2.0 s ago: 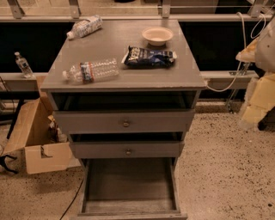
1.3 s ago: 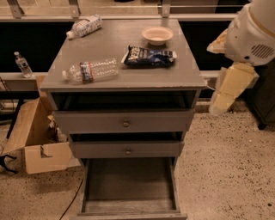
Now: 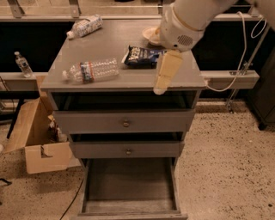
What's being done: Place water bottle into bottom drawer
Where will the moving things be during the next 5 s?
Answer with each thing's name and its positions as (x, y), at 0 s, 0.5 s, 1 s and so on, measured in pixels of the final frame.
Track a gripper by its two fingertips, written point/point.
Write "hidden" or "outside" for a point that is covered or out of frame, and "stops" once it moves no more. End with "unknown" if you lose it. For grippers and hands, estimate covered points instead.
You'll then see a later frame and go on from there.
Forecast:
clear water bottle with red-edged label: (92, 71) (92, 71) (92, 71) (92, 71) (92, 71) (89, 72) (82, 75) (85, 79) (99, 80) (113, 90) (126, 107)
robot gripper with yellow fingers: (159, 92)/(151, 40) (136, 87)/(128, 39) (120, 86)/(115, 42) (113, 88)/(109, 45) (110, 89)/(106, 48) (107, 88)/(103, 54) (103, 85)/(100, 65) (108, 87)/(105, 69) (124, 91)/(120, 70) (136, 102)/(134, 80) (148, 121)/(145, 99)

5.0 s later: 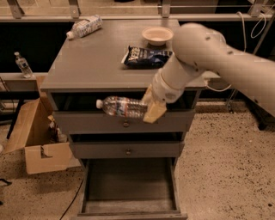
clear water bottle with red-edged label: (126, 107) (143, 134) (147, 151) (145, 163) (141, 174) (137, 186) (136, 190) (133, 190) (130, 189) (129, 188) (131, 187)
robot gripper with yellow fingers: (148, 121)/(145, 99) (163, 149)/(161, 127) (166, 166)/(164, 145) (163, 178)/(161, 158) (159, 189)/(157, 170) (154, 201)/(153, 182) (152, 205)/(151, 187) (148, 204)/(146, 187) (143, 202)/(142, 186) (141, 200)/(141, 185) (142, 199)/(142, 185)

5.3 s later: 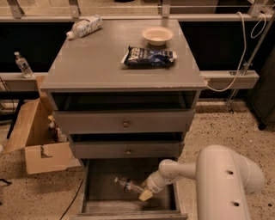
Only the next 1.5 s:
clear water bottle with red-edged label: (132, 186) (136, 200) (138, 204) (139, 203)
robot gripper with yellow fingers: (142, 199)/(144, 184) (144, 202)/(147, 179) (153, 205)/(158, 176) (162, 206)/(168, 176)

